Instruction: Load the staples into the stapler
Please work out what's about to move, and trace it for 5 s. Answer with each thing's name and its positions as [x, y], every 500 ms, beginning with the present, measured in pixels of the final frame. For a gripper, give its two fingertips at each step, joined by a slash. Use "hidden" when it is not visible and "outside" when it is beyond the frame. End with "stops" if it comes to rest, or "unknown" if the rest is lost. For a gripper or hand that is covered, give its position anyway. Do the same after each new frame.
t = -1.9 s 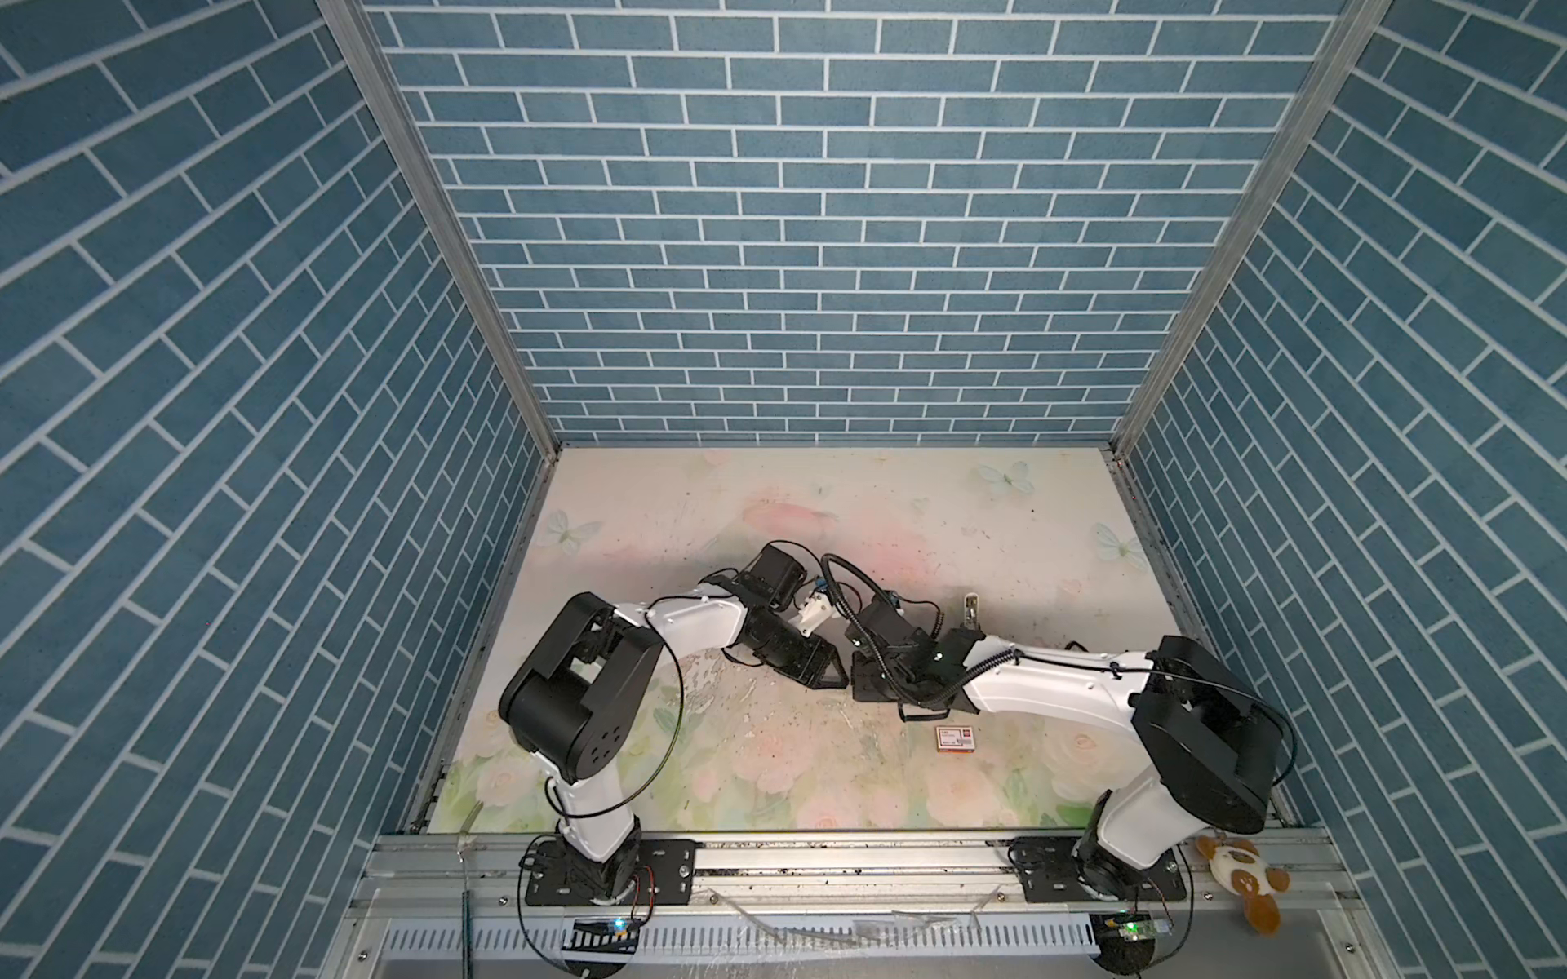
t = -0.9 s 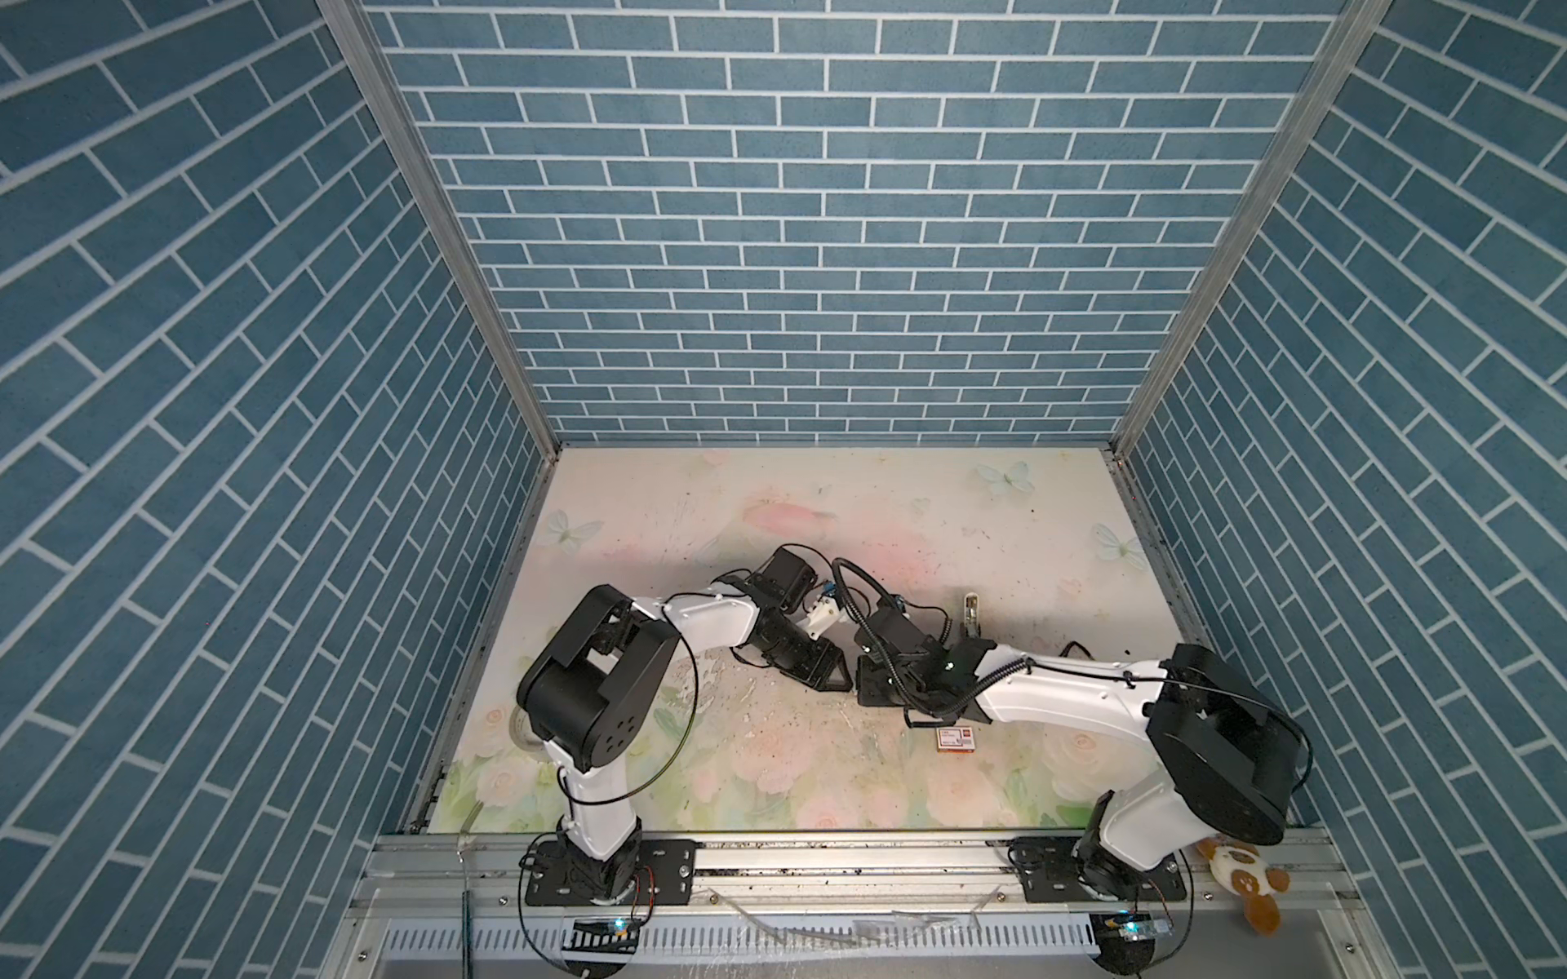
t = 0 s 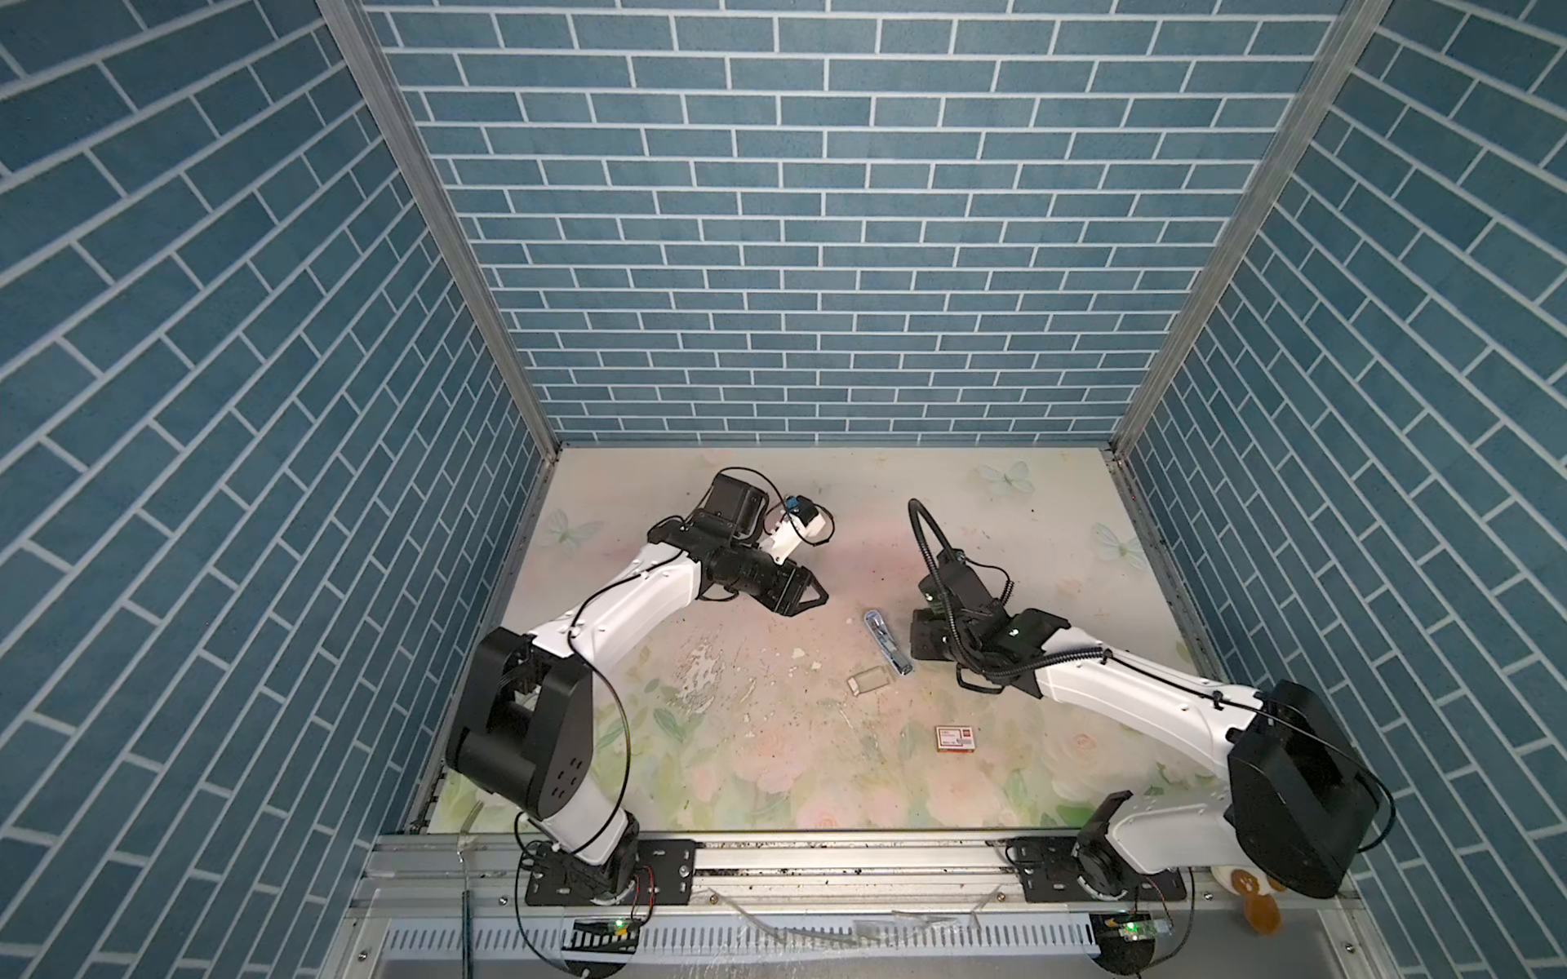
robot's right gripper: [920, 627]/[925, 627] [958, 627]/[963, 628] [978, 634]/[983, 635] [989, 640]/[995, 641] [984, 644]/[989, 645] [986, 639]/[991, 640] [976, 631]/[981, 632] stops

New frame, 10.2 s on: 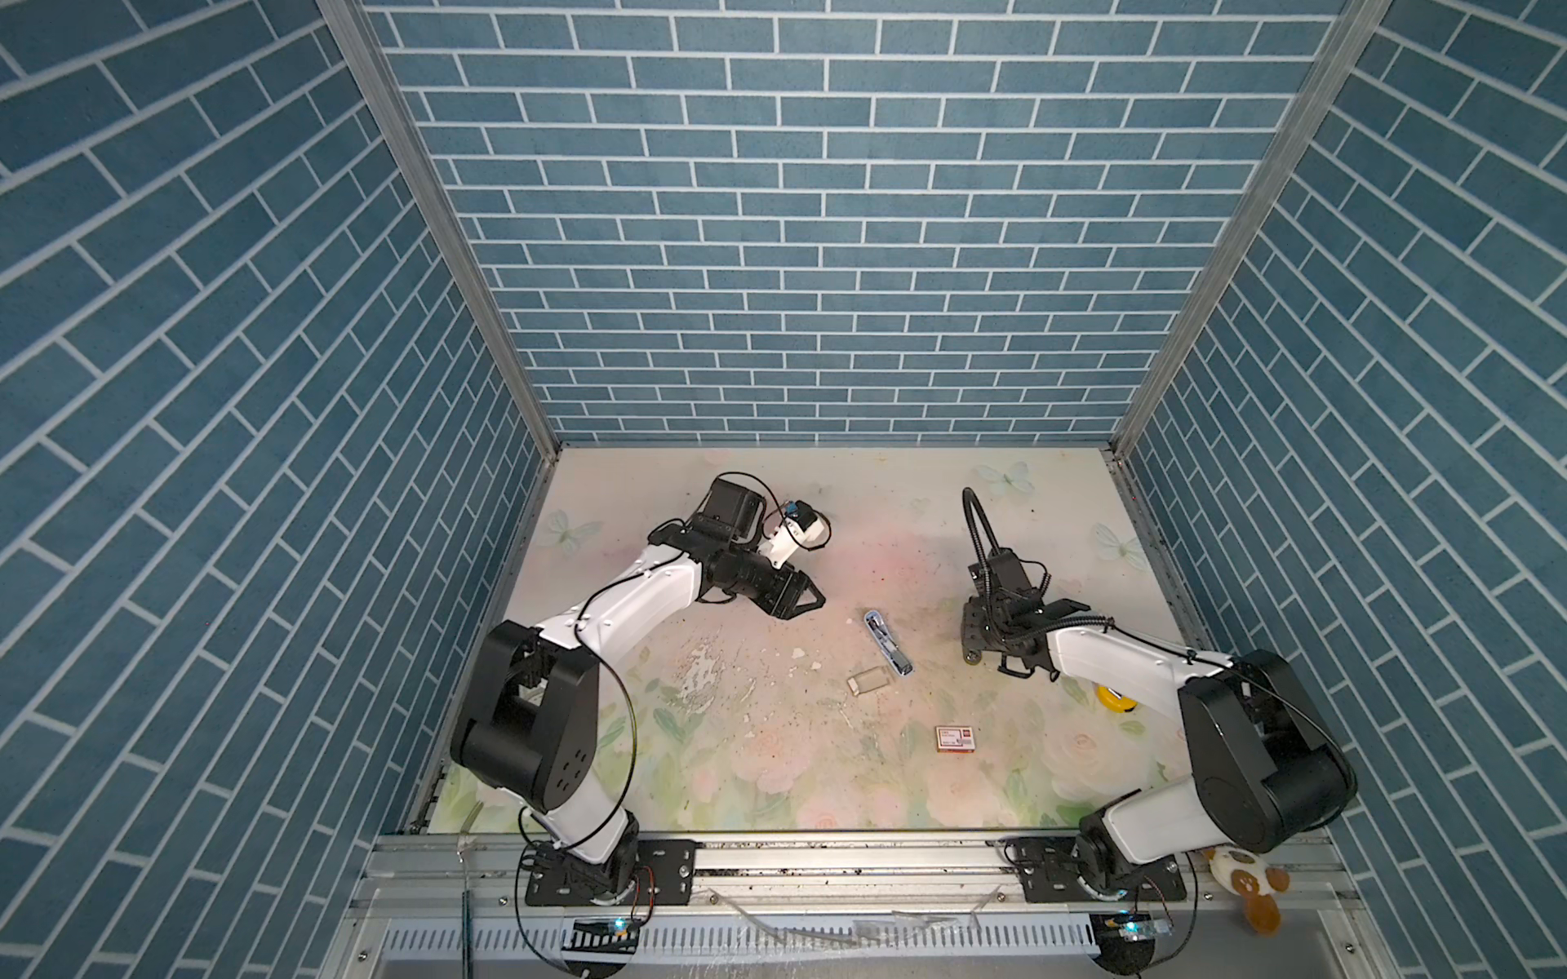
robot's left gripper: [802, 587]/[822, 602] [802, 587]/[822, 602] [802, 587]/[822, 602] [796, 581]/[816, 597] [777, 552]/[795, 567] [788, 555]/[804, 571] [804, 565]/[818, 582] [809, 587]/[821, 605] [819, 603]/[831, 622] [820, 597]/[832, 615] [811, 614]/[825, 631]
robot's right gripper: [975, 624]/[992, 625] [975, 628]/[991, 629] [976, 634]/[991, 635] [961, 616]/[979, 617] [906, 650]/[921, 646] [901, 676]/[913, 674] [903, 679]/[911, 678] [898, 665]/[906, 663] [894, 654]/[904, 652] [895, 641]/[907, 640] [888, 621]/[899, 621]

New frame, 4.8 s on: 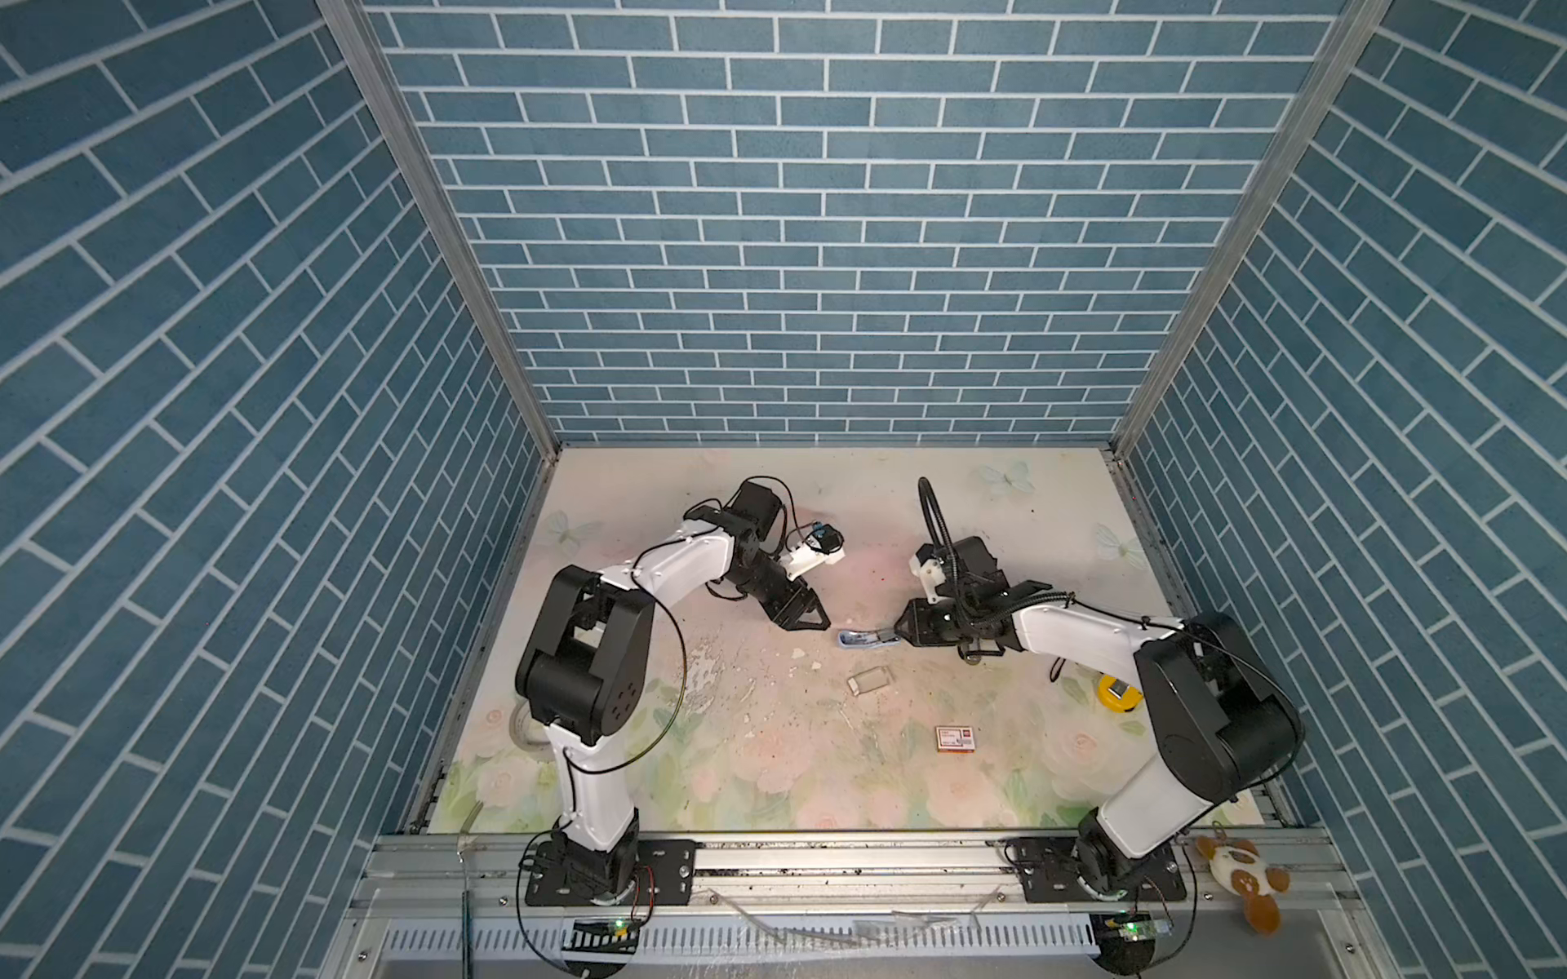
robot's left gripper: [814, 609]/[827, 626] [815, 619]/[828, 636] [820, 628]/[832, 645] [832, 640]/[840, 654] [837, 644]/[842, 653] [840, 641]/[845, 650] [850, 631]/[856, 639] [849, 631]/[854, 640] [848, 625]/[854, 634] [847, 623]/[854, 636] [856, 607]/[863, 623]
robot's right gripper: [894, 629]/[906, 629] [890, 626]/[898, 626] [892, 630]/[898, 630] [892, 630]/[896, 630] [892, 628]/[895, 628] [892, 627]/[896, 627] [884, 629]/[888, 629] [869, 632]/[874, 632] [865, 628]/[872, 628] [868, 620]/[876, 621] [891, 592]/[899, 593]

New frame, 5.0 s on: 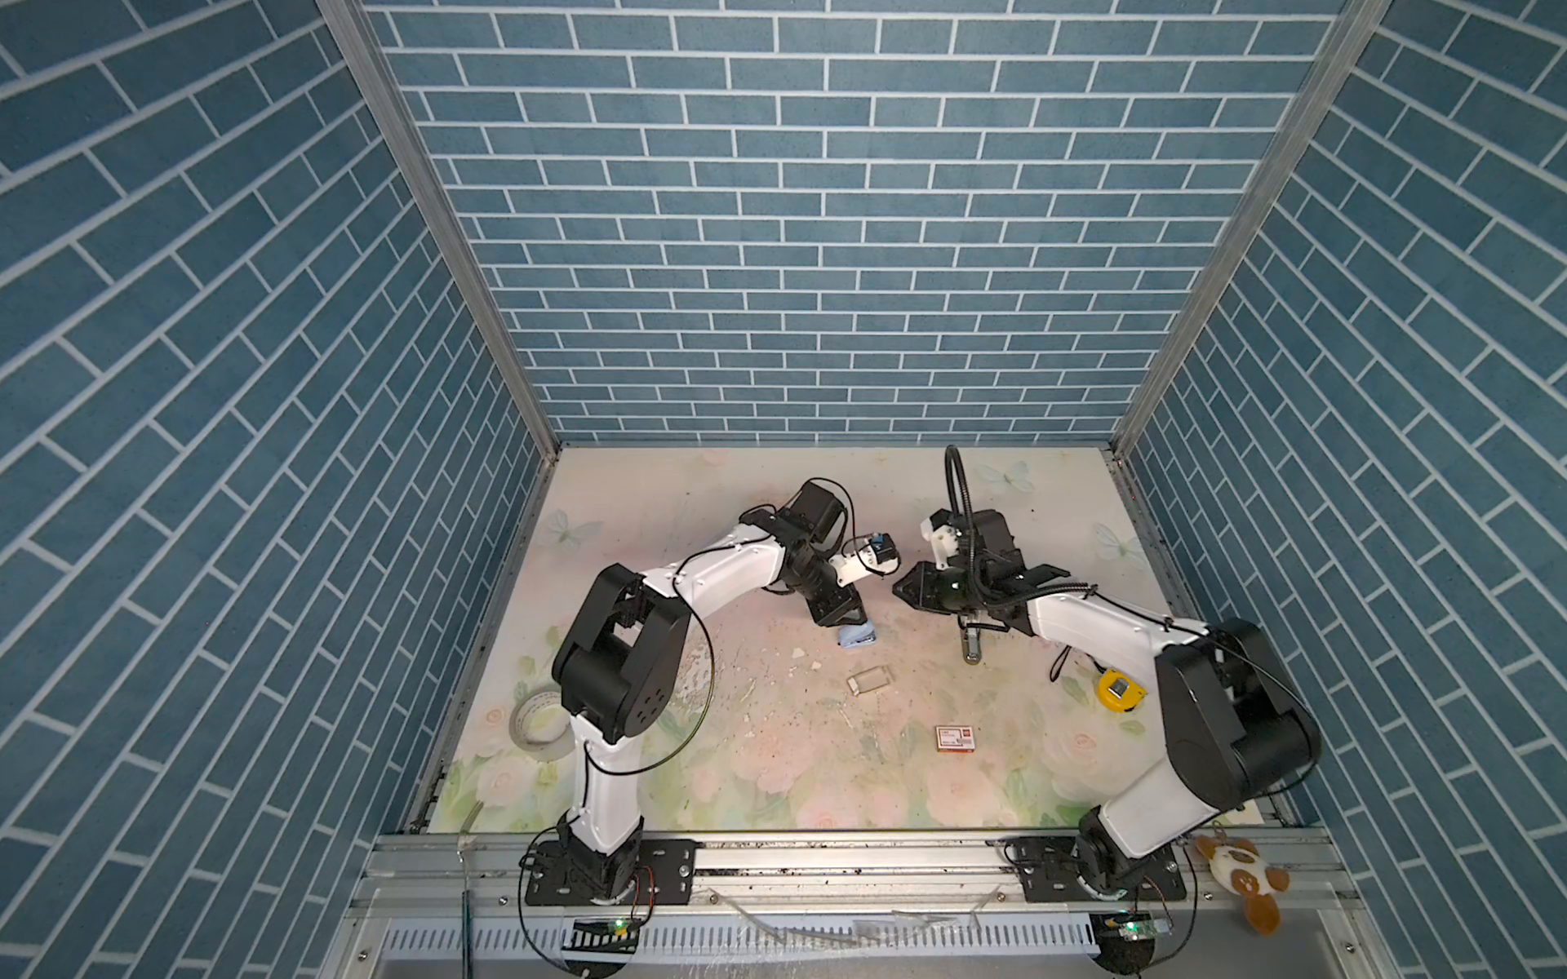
robot's right gripper: [894, 589]/[902, 590] [936, 606]/[945, 608] [947, 626]/[956, 627] [948, 629]/[957, 631] stops

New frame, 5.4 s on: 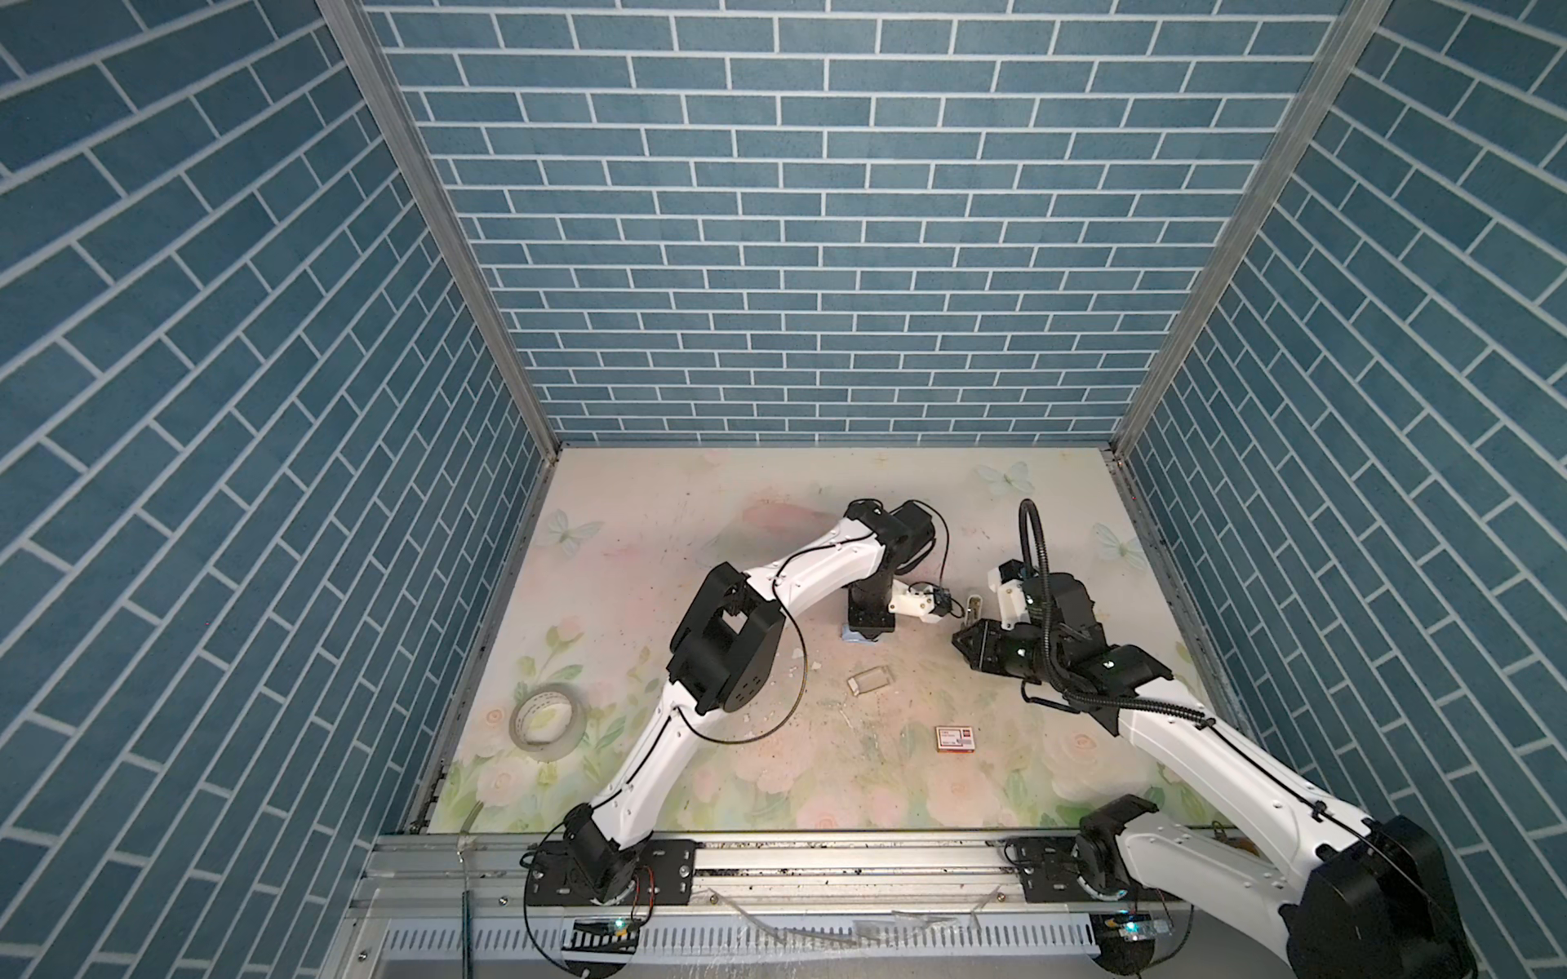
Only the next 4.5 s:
robot's left gripper: [867, 631]/[868, 643] [868, 631]/[868, 643] [866, 635]/[867, 648] [863, 636]/[865, 649] [863, 636]/[865, 648] [861, 633]/[863, 649] [859, 628]/[862, 655] [853, 618]/[856, 653] [826, 595]/[835, 631] [826, 595]/[837, 629]
robot's right gripper: [954, 638]/[960, 640] [958, 637]/[965, 638] [963, 640]/[970, 641] [964, 639]/[971, 641] [964, 640]/[972, 642] [965, 640]/[973, 642] [965, 642]/[985, 646] [961, 646]/[995, 653] [955, 640]/[985, 642] [955, 633]/[969, 632]

